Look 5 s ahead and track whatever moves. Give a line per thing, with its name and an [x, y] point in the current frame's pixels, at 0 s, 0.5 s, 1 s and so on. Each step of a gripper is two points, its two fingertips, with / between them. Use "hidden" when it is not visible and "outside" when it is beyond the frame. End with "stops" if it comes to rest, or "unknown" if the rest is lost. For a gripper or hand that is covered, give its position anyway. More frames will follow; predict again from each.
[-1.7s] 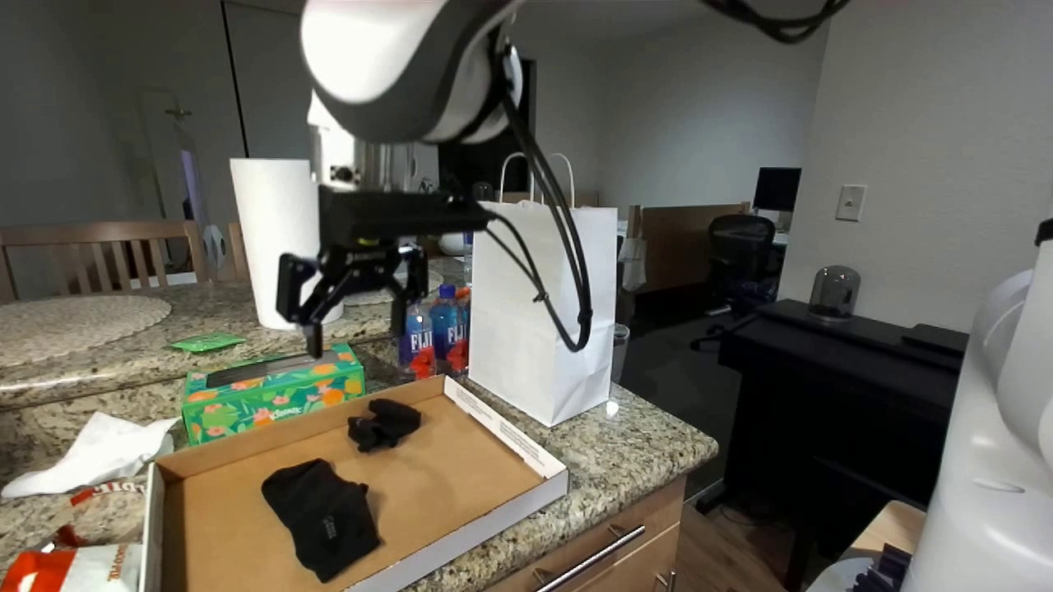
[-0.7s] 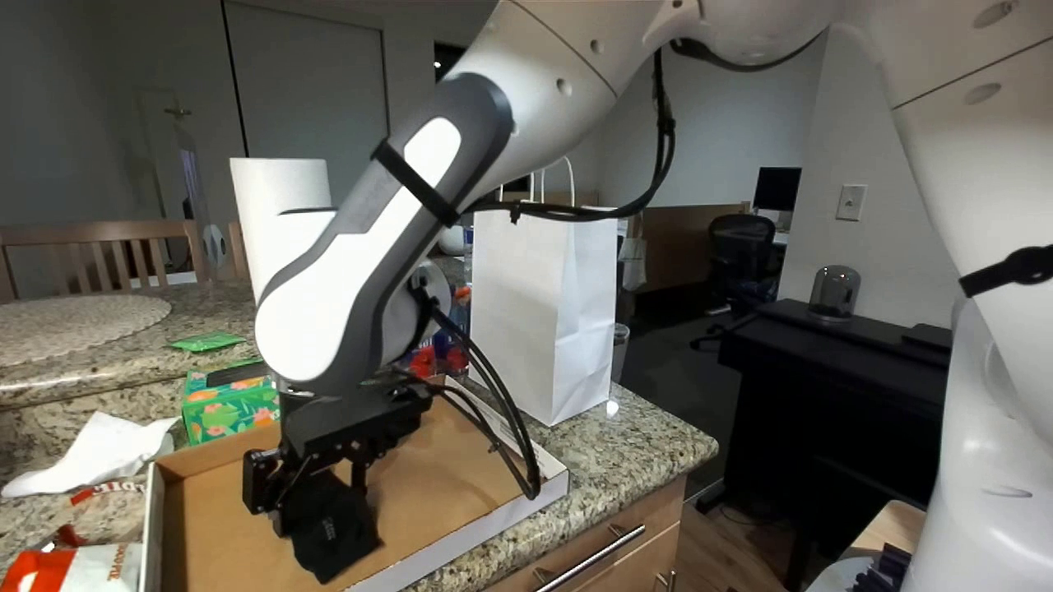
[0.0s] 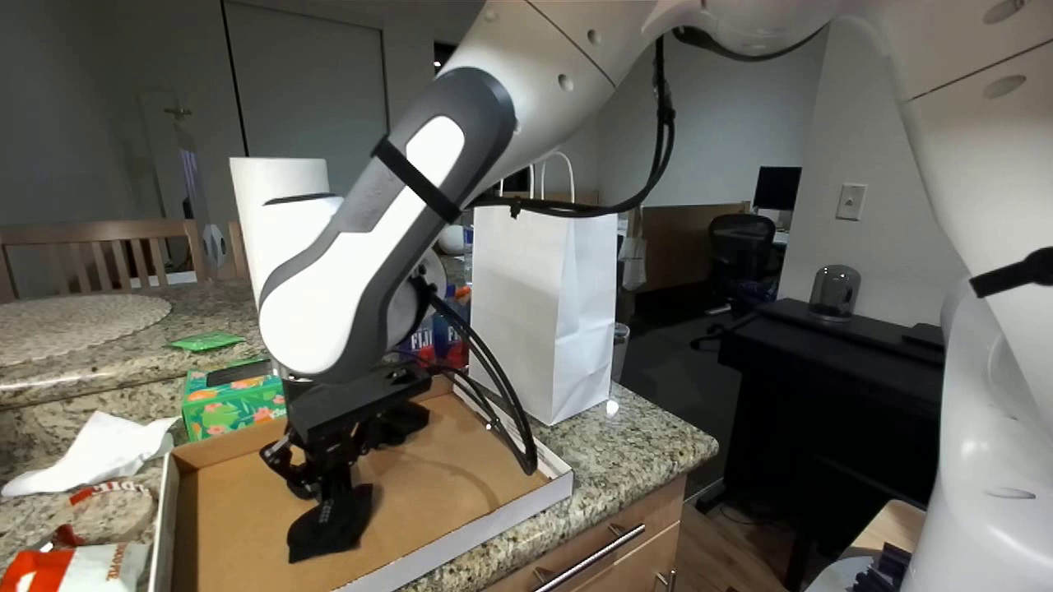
black sock with grey logo: [331, 518] [338, 440] [361, 309] [430, 135] [510, 73] [562, 120] [559, 159] [543, 184] hidden hidden hidden
gripper: [345, 489]/[323, 501] [348, 450]/[342, 454] [358, 289]/[351, 292] [432, 101]/[425, 102] [545, 61]/[539, 61] [579, 112]/[574, 113] [571, 153]/[565, 154] [567, 140]/[540, 145] [528, 89]/[469, 92] [422, 172]/[351, 170] [392, 314]/[325, 319]

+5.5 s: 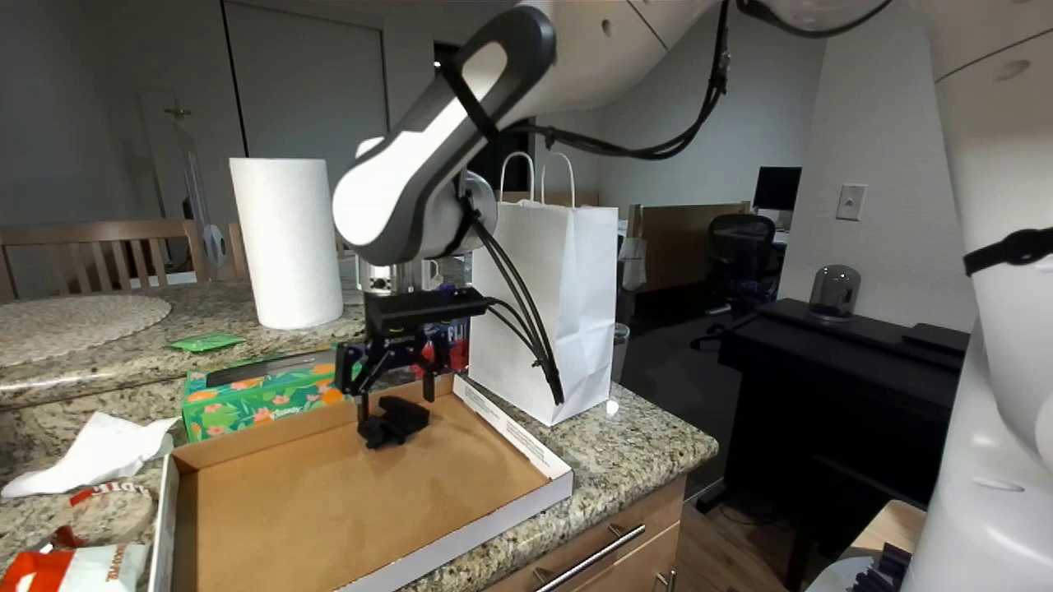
crumpled black sock: [393, 421] [393, 421] [393, 415] [393, 408] [383, 372] [391, 246] [448, 53] [530, 55] [548, 131] [549, 190] hidden
gripper: [427, 401]/[367, 419] [418, 418]/[359, 436] [414, 429]/[382, 440] [404, 422]/[399, 424] [393, 370]/[387, 372] [405, 231]/[397, 232] [470, 33]/[463, 32] [555, 22]/[549, 21] [562, 115]/[556, 115] [561, 147]/[550, 147] [569, 101]/[526, 98]

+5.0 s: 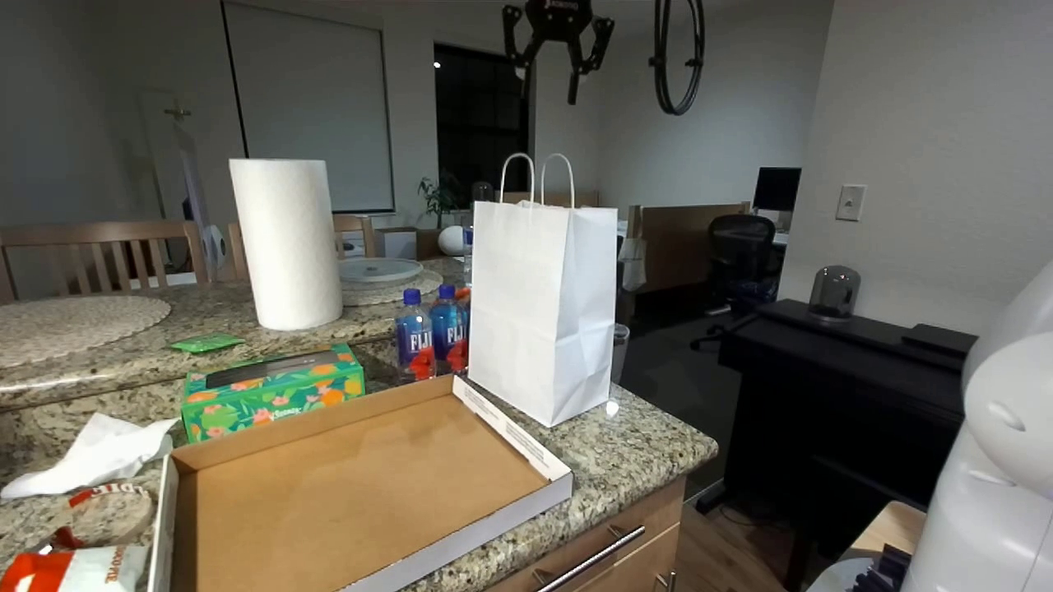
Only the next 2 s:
gripper: [569, 101]/[526, 98] [513, 75]/[438, 70] [467, 164]/[397, 177] [420, 288]/[348, 303] [438, 377]/[370, 398]

